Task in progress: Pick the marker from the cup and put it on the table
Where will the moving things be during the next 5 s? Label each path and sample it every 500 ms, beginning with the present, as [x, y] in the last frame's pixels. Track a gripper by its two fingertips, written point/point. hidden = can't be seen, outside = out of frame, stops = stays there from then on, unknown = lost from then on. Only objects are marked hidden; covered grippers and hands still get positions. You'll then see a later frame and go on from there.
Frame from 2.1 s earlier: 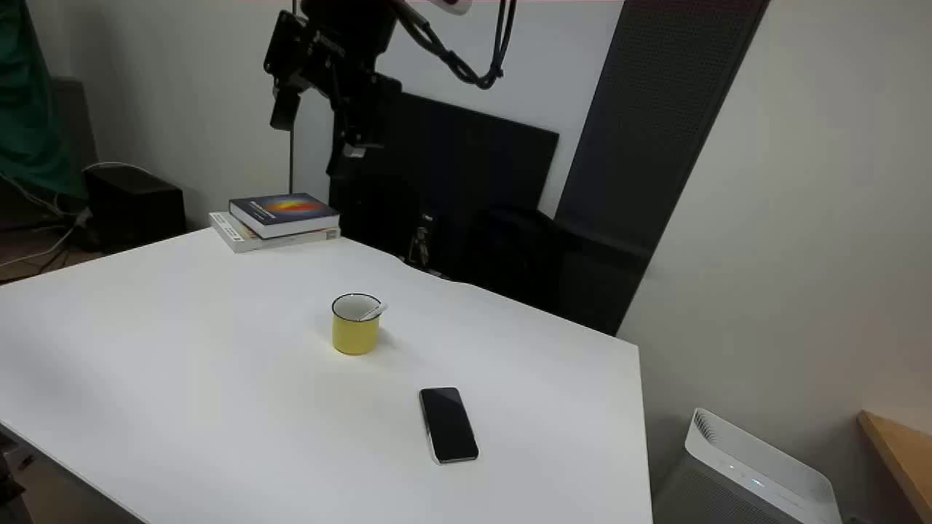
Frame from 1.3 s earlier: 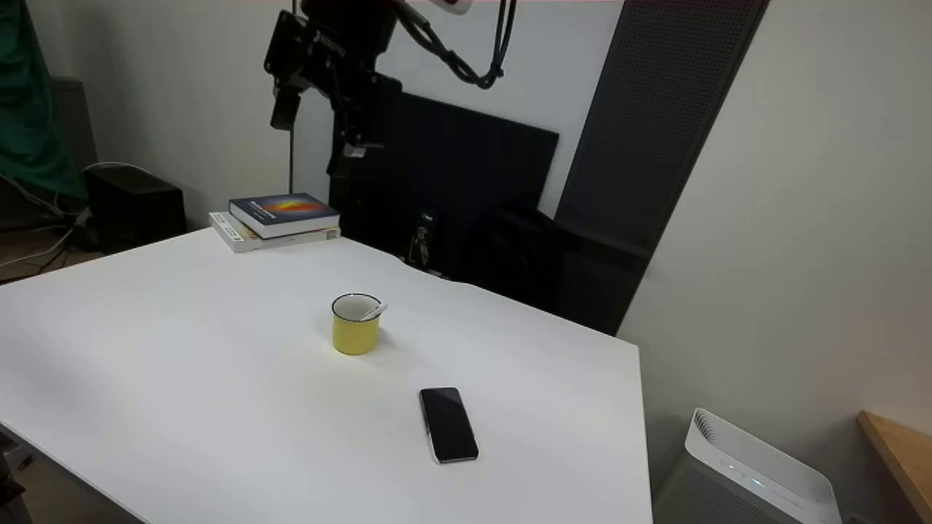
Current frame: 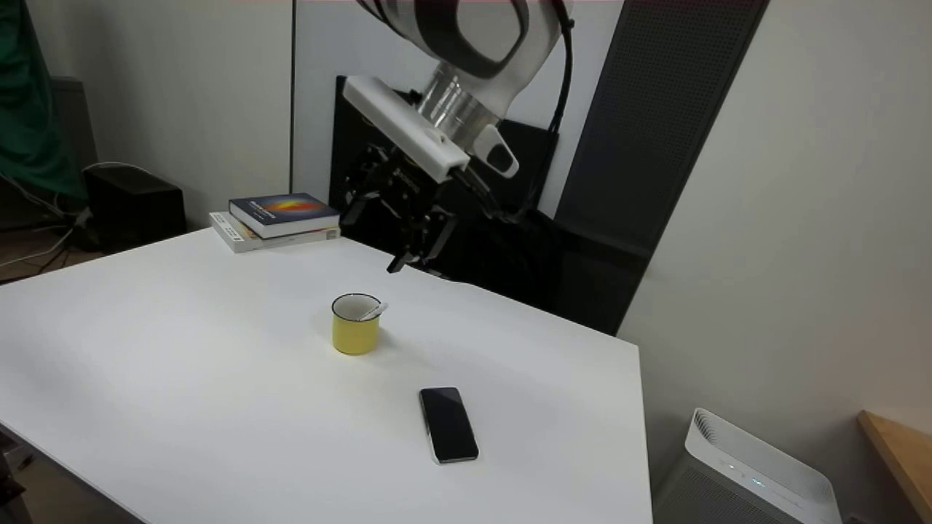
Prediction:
black two-finger gripper: [345, 223]/[392, 271] [365, 239]/[405, 281] [377, 249]/[414, 288] [381, 254]/[415, 292] [386, 257]/[418, 295] [385, 262]/[417, 300] [382, 269]/[414, 307] [379, 276]/[409, 314] [374, 282]/[405, 319] [372, 286]/[403, 324] [372, 290]/[403, 328]

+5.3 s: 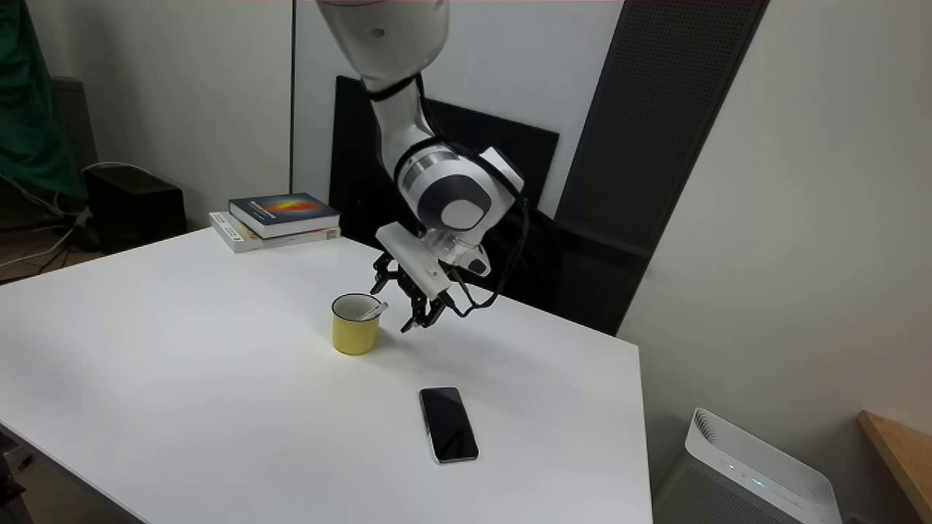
white marker with blue cap: [363, 320] [363, 320] [363, 320] [364, 320] [363, 319] [363, 317] [364, 306] [366, 286] [363, 267] [352, 270] [327, 305]
black two-finger gripper: [373, 293]/[403, 330] [374, 293]/[405, 329] [373, 297]/[403, 332] [377, 306]/[393, 325] [376, 303]/[387, 317] [376, 301]/[382, 309] [376, 290]/[382, 297] [377, 268]/[383, 274] [376, 245]/[382, 251] [367, 246]/[374, 253] [344, 279]/[354, 289]

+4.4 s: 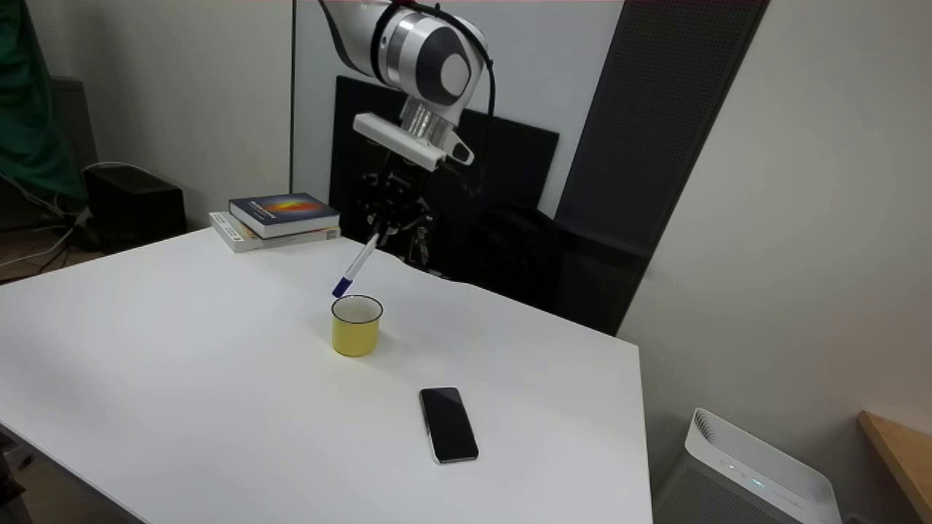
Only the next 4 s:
white marker with blue cap: [357, 263] [332, 295] [303, 351] [285, 393] [290, 422] stops
black two-finger gripper: [371, 240]/[379, 246] [348, 270]/[358, 279] [325, 323]/[336, 335] [310, 364]/[322, 377] [307, 368]/[331, 392] [316, 344]/[355, 380] [332, 318]/[376, 352] [340, 308]/[386, 338] [344, 304]/[390, 332]

